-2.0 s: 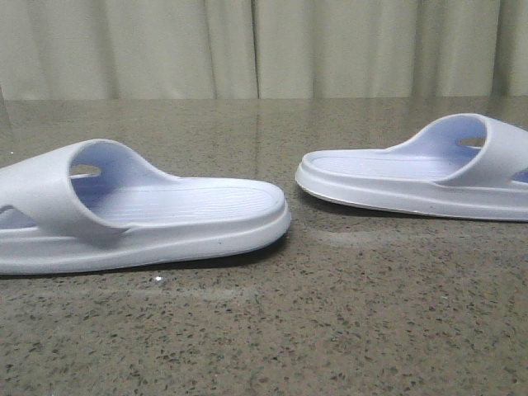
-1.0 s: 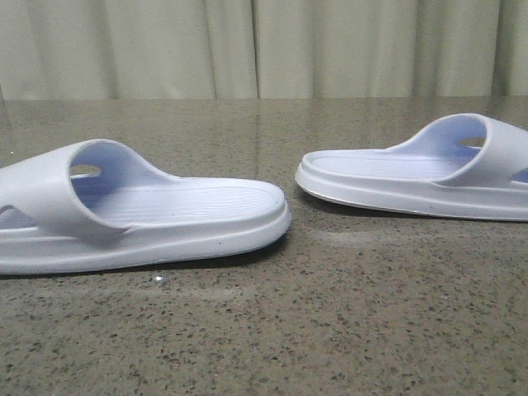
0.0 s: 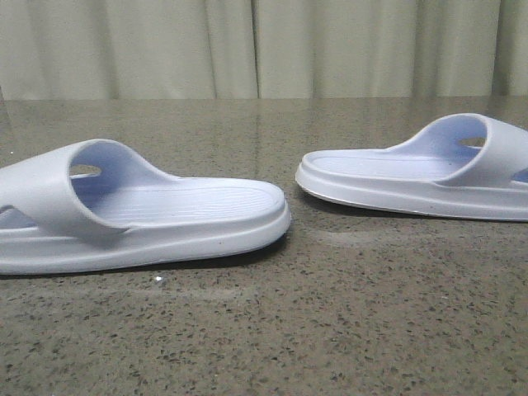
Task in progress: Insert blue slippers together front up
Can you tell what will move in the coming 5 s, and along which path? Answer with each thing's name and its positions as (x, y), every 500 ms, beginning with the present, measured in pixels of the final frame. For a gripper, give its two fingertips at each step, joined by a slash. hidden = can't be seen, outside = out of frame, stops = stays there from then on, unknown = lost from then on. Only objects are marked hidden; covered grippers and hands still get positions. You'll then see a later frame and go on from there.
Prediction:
light blue slipper: (120, 214) (120, 214) (120, 214) (120, 214) (120, 214) (120, 214) (120, 214) (120, 214) (120, 214) (122, 211) (132, 198)

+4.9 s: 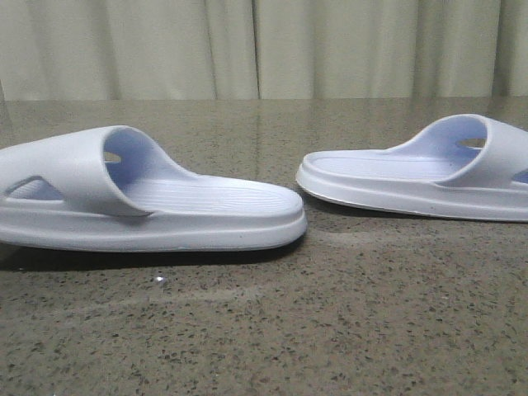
light blue slipper: (129, 199) (151, 199) (175, 178) (180, 52) (184, 29) (185, 15) stops

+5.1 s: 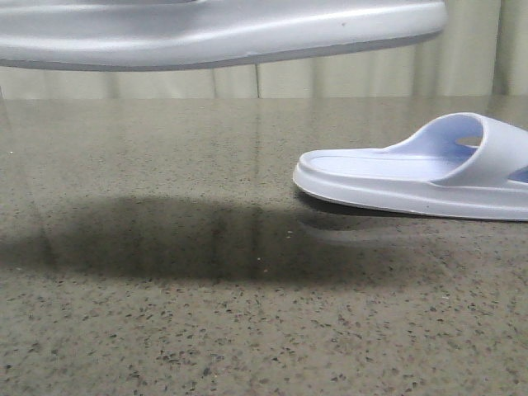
light blue slipper: (183, 17) (183, 18) (180, 22) (162, 43) (149, 74) (148, 75) (142, 77) (132, 78) (131, 84) (135, 75) (147, 45)
light blue slipper: (435, 173) (440, 162) (444, 153) hidden hidden (337, 18) (322, 15) (302, 16) (305, 51) (304, 57) (300, 37)
right gripper: outside outside outside outside outside outside outside outside (446, 78)/(458, 106) (440, 73)/(451, 103) (429, 67)/(438, 98)

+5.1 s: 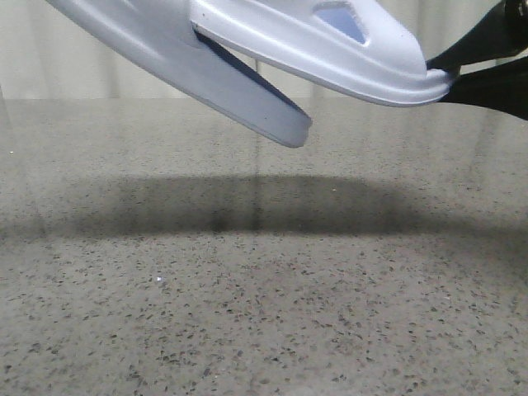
light blue slipper: (150, 38) (148, 40) (148, 45) (169, 37) (195, 22) (174, 95) (182, 149) (182, 160) (182, 178) (184, 180) (185, 181)
light blue slipper: (299, 33) (297, 28) (300, 26) (324, 19) (352, 3) (339, 68) (326, 122) (321, 131) (313, 145) (308, 143) (302, 139)
left gripper: outside outside outside outside outside outside (68, 86)/(47, 114) (69, 92)/(44, 130) (60, 94)/(28, 154) (30, 106)/(0, 169) outside
right gripper: (427, 65)/(436, 97) (414, 45)/(431, 90) (402, 24)/(430, 92) outside outside outside outside outside outside outside outside

